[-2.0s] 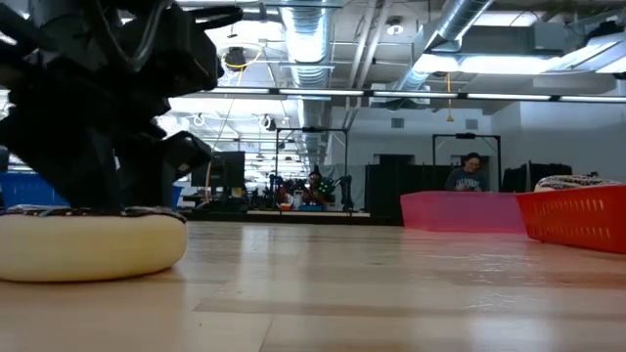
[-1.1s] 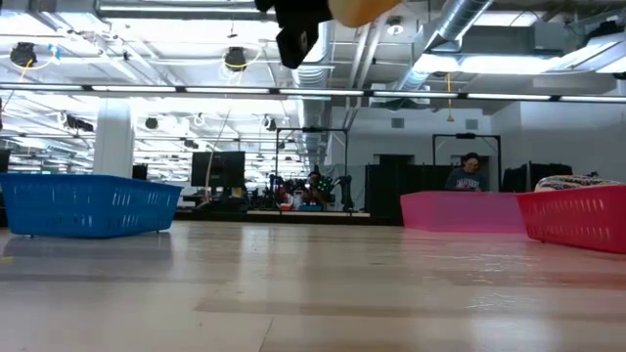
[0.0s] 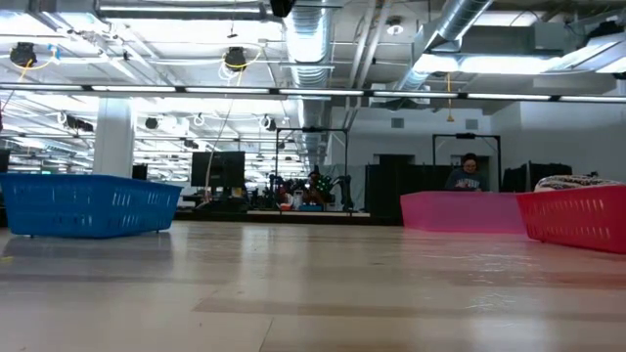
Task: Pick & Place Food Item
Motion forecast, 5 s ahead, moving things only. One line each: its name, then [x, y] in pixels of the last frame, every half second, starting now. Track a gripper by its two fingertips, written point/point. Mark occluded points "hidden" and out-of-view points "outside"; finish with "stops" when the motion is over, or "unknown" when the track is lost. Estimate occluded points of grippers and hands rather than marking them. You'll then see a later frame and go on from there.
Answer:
chocolate donut with sprinkles: hidden hidden hidden hidden hidden hidden [454, 55] [541, 78] [606, 120] [618, 163] [616, 178]
robot's right gripper: outside outside outside outside outside outside outside [559, 70]/[555, 77] [617, 104]/[606, 109] outside/[624, 156] outside/[618, 175]

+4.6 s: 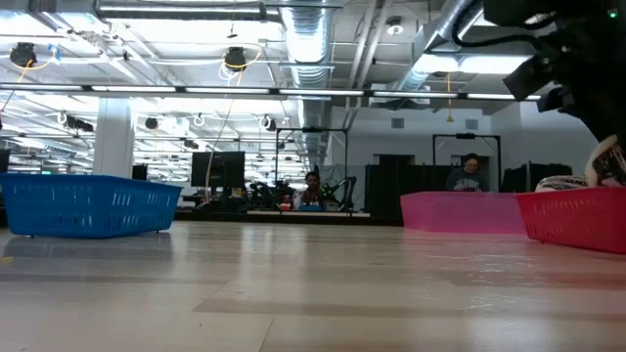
chocolate donut with sprinkles: [620, 172] [615, 180] [624, 196] [624, 196] [624, 196] [624, 196] [624, 196] [624, 198] [624, 200] [616, 200] [600, 192]
donut with white drizzle: [579, 195] [579, 195] [579, 195] [579, 195] [579, 195] [579, 195] [579, 195] [589, 181] [599, 168] [606, 166] [604, 181]
red plastic basket: [592, 218] [592, 218] [592, 218] [592, 218] [592, 218] [592, 218] [592, 218] [597, 209] [602, 199] [603, 197] [595, 208]
robot's left gripper: outside outside outside outside [189, 12]/outside [209, 10]/outside outside outside outside outside outside
robot's right gripper: outside/[624, 164] outside/[618, 174] [622, 146]/[609, 149] [526, 50]/[538, 75] outside/[501, 7] outside outside outside outside outside outside

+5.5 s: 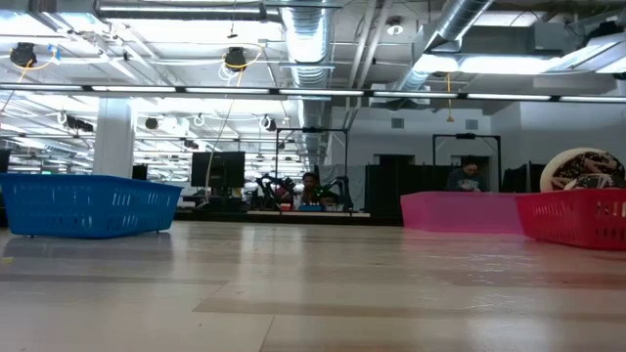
red snack packet: hidden hidden hidden hidden hidden hidden hidden hidden [431, 116] [371, 110] [403, 130]
robot's right gripper: outside outside outside outside outside outside outside outside [350, 77]/[351, 77] [345, 83]/[345, 83] [397, 101]/[397, 101]

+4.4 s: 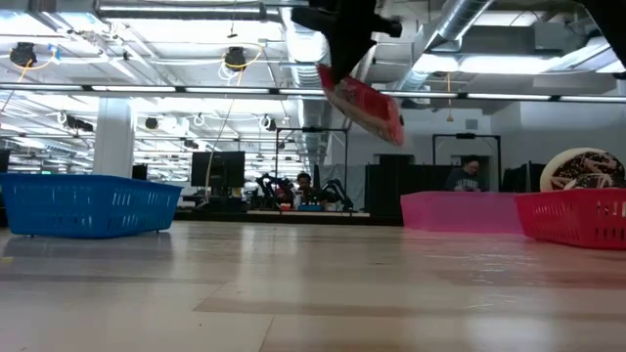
red snack packet: [363, 106] [393, 124] [434, 148] [475, 173] hidden hidden hidden hidden hidden hidden hidden
robot's left gripper: outside outside outside outside outside outside [154, 0]/outside [173, 48]/[169, 35] [168, 64]/[162, 53] [170, 95]/[164, 86] [173, 118]/[168, 110]
robot's right gripper: [336, 84]/[336, 84] [372, 92]/[372, 92] [448, 111]/[448, 111] [462, 153]/[462, 153] [448, 170]/[450, 168] [437, 131]/[443, 136] [440, 62]/[442, 75] [437, 45]/[439, 60] [440, 25]/[442, 41] [439, 31]/[442, 50] [347, 40]/[354, 53]

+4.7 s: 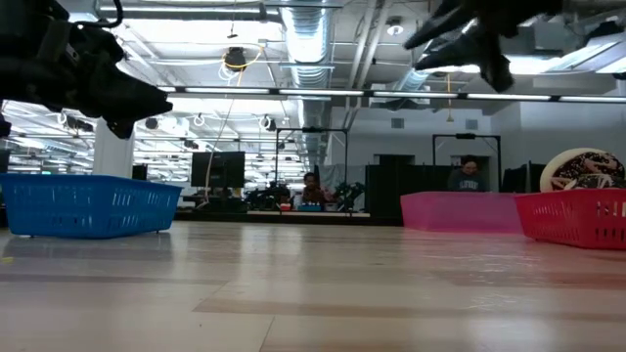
robot's left gripper: [172, 106]/[167, 98] [173, 125]/[168, 117] [173, 127]/[169, 119] [173, 127]/[169, 119] [173, 128]/[169, 121] stops
robot's right gripper: [411, 48]/[417, 66] [318, 20]/[321, 32] [419, 56]/[414, 67] [468, 86]/[462, 95] [492, 86]/[483, 96] [485, 99]/[479, 111] stops

